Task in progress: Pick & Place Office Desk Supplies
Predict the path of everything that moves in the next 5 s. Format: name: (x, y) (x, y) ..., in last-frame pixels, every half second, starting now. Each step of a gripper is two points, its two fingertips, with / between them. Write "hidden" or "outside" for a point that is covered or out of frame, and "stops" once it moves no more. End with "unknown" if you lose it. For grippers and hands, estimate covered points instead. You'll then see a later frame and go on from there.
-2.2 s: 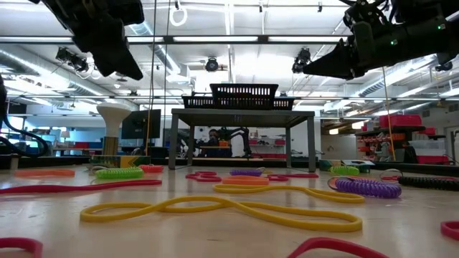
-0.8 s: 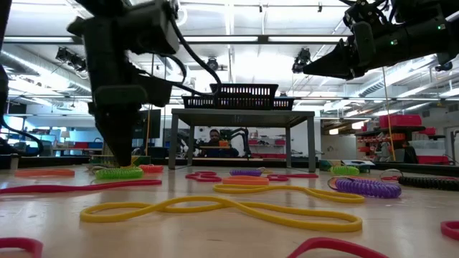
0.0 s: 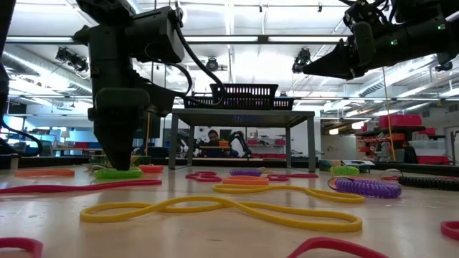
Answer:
green spiral wristband: (118, 173) (112, 171) (145, 158) (189, 142) (232, 126) (234, 128) (235, 131) (235, 135) (235, 129) (244, 102) (259, 62)
robot's left gripper: (120, 176)/(123, 176) (117, 174)/(118, 174) (151, 144)/(151, 144) (201, 116)/(201, 115) (234, 122)/(235, 122) (236, 124)/(236, 124) (235, 128)/(235, 128) (235, 128)/(235, 128) (236, 123)/(237, 122) (211, 110)/(213, 103) (198, 111)/(199, 107)
robot's right gripper: (302, 70)/(303, 70) (302, 70)/(303, 70) (302, 70)/(303, 70) (302, 70)/(302, 70) (300, 55)/(300, 56) (295, 68)/(295, 68) (243, 104)/(249, 109) (234, 115)/(241, 120) (236, 123)/(239, 125) (248, 105)/(249, 106) (270, 37)/(271, 38)

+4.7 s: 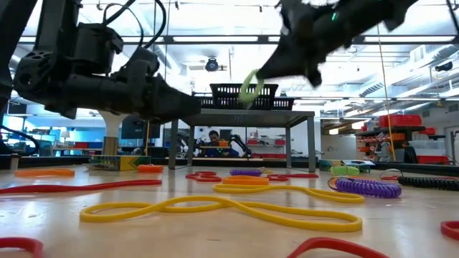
green spiral wristband: (251, 86) (264, 46) hidden hidden hidden hidden hidden hidden hidden hidden hidden
robot's left gripper: (200, 111)/(200, 105) (199, 110)/(199, 106) (199, 111)/(199, 106) (199, 112)/(199, 107) (198, 115)/(199, 110) (205, 106)/(204, 106) (217, 110)/(216, 110) (215, 117)/(215, 117) (215, 118)/(215, 118) (214, 123)/(213, 123) (213, 124)/(213, 124)
robot's right gripper: (257, 73)/(257, 74) (268, 48)/(269, 48) (260, 94)/(261, 95) (265, 100)/(269, 102) (272, 70)/(275, 72) (289, 61)/(289, 61) (315, 66)/(314, 66) (373, 134)/(370, 135) (405, 162)/(396, 157) (411, 178)/(402, 171) (405, 178)/(400, 176)

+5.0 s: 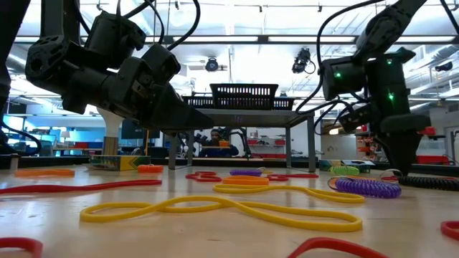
red rubber band: (387, 178) (387, 178) (387, 178) (387, 178) (378, 172) (368, 165) (300, 133) (269, 112) (266, 104) (249, 96) (228, 88)
robot's left gripper: (213, 124)/(213, 124) (210, 122)/(210, 122) (212, 124)/(212, 122) (211, 125)/(210, 122) (211, 127)/(209, 124) (212, 127)/(211, 124) (239, 107)/(240, 99) (250, 103)/(253, 91) (251, 93)/(251, 93) (224, 55)/(224, 55) (198, 24)/(198, 24)
robot's right gripper: (405, 178)/(400, 176) (407, 177)/(406, 177) (394, 157)/(393, 156) (400, 171)/(381, 167) (407, 182)/(396, 180) (369, 158)/(368, 158) (299, 122)/(298, 122) (278, 99)/(278, 99) (272, 90)/(272, 90) (284, 95)/(282, 95) (274, 87)/(274, 87)

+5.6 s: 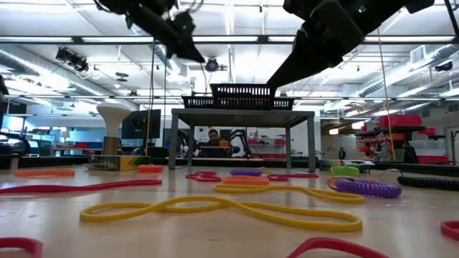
robot's left gripper: (205, 63)/(205, 63) (208, 89)/(209, 89) (201, 79)/(203, 78) (227, 59)/(227, 59) (214, 61)/(214, 60) (203, 70)/(203, 70) (193, 92)/(193, 91) stops
robot's right gripper: (269, 86)/(269, 86) (269, 86)/(269, 86) (269, 87)/(269, 87) (270, 102)/(270, 102) (274, 104)/(274, 104) (298, 113)/(298, 113) (328, 113)/(328, 114) (343, 112)/(343, 117) (369, 134)/(362, 139) outside/(447, 173) outside/(414, 193)

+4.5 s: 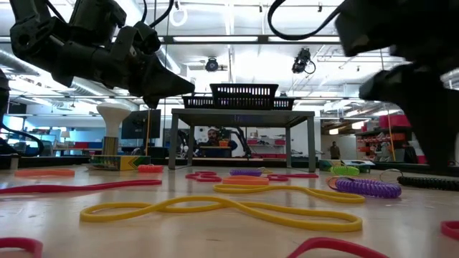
red rubber band: (452, 229) (452, 229) (449, 221) (410, 161) (294, 64) (277, 78) (259, 93) (252, 99) (249, 101) (245, 99) (244, 94)
robot's left gripper: (195, 88)/(194, 88) (194, 90)/(194, 90) (193, 93)/(192, 93) (192, 92)/(192, 91) (197, 80)/(197, 80) (202, 75)/(202, 71) (216, 60)/(216, 54) (225, 83)/(229, 71) (243, 100)/(253, 89) (254, 91)/(260, 81) (257, 85)/(259, 82)
robot's right gripper: outside/(447, 173) outside/(414, 193) outside/(445, 218) (360, 116)/(359, 116) (297, 58)/(297, 58) (253, 85)/(253, 85) (243, 72)/(243, 72) (246, 76)/(246, 76) (244, 68)/(244, 68) (243, 62)/(243, 62) (243, 60)/(243, 60)

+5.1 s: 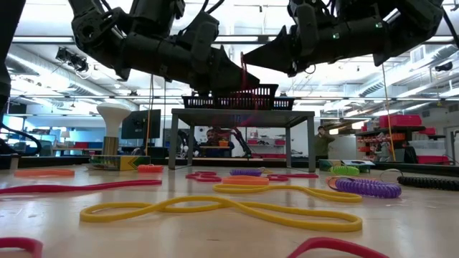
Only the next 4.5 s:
red rubber band: (244, 93) (232, 96) (212, 101) (186, 54) (188, 39) (204, 73) hidden hidden hidden hidden
robot's left gripper: (257, 84)/(259, 82) (256, 81)/(256, 81) (220, 72)/(220, 71) (193, 24)/(193, 24) (199, 25)/(199, 25) (209, 64)/(209, 64) (213, 82)/(215, 81) (203, 90)/(208, 88) (199, 79)/(205, 76) (205, 59)/(207, 57)
robot's right gripper: (243, 58)/(243, 58) (243, 53)/(243, 55) (246, 60)/(248, 62) (246, 65)/(246, 65) (246, 65)/(246, 65) (246, 65)/(246, 65) (247, 67)/(247, 67) stops

